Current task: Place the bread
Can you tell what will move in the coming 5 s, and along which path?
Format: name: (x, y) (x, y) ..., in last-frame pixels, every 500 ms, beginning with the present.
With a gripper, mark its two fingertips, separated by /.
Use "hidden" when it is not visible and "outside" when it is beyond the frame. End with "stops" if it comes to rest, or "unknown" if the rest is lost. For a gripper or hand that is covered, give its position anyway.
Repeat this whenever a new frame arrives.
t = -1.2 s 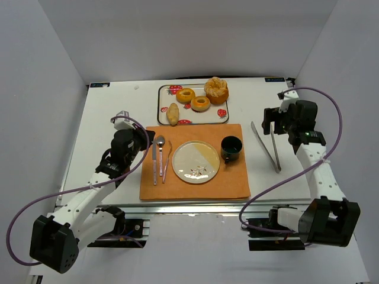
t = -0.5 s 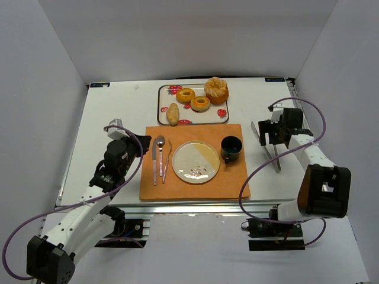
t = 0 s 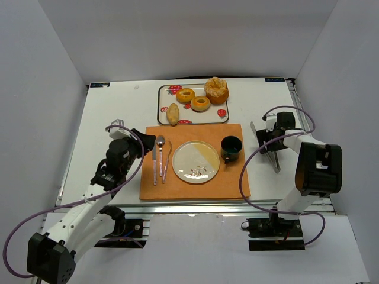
metal tongs: (269, 147) (266, 139) (248, 125) (211, 108) (213, 105) (214, 107) (213, 110) (214, 111) (216, 123) (219, 141) (220, 151)
orange-topped bagel: (200, 104) (200, 104) (200, 104) (200, 104) (200, 104) (200, 104) (200, 104) (200, 104) (198, 115) (196, 133) (196, 146)
robot's right gripper: (261, 151)/(276, 148) (269, 149)/(270, 149) (246, 111)/(249, 109) (208, 114)/(213, 111) (215, 110)/(220, 105) (216, 112)/(220, 105) (216, 114)/(220, 107) (218, 116)/(220, 112) (220, 115)/(222, 111) (227, 157)/(229, 153) (225, 160)/(227, 153)

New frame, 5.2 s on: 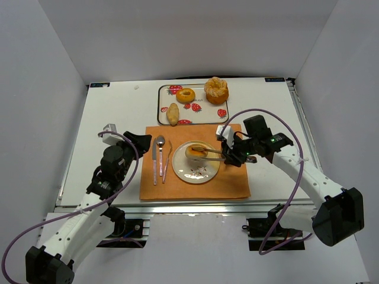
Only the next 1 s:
metal tongs: (221, 156) (220, 156) (261, 120)
orange-topped bagel: (197, 152) (193, 161) (192, 160)
robot's right gripper: (224, 162)/(226, 154) (223, 163)/(225, 155) (254, 118)/(254, 117)

